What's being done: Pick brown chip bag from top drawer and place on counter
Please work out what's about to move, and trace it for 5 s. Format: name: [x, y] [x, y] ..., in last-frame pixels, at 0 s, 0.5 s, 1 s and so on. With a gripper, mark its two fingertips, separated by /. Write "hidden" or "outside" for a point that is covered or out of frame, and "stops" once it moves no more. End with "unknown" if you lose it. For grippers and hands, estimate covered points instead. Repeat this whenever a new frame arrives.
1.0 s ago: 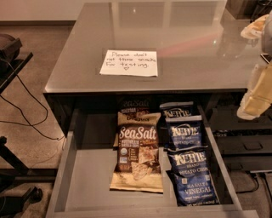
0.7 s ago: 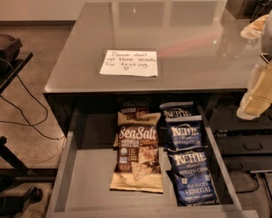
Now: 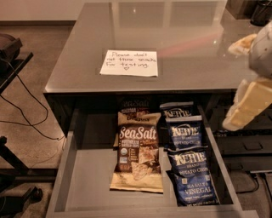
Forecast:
robot gripper: [228, 127]/[230, 50] [198, 144]/[201, 73] [168, 160]/[173, 97] [148, 168]/[156, 112] [144, 172]/[151, 118] [147, 173]/[149, 119] [150, 171]/[144, 119] [149, 167]/[143, 119] [145, 162]/[139, 122] [143, 157]/[140, 127] [142, 149]/[139, 131]

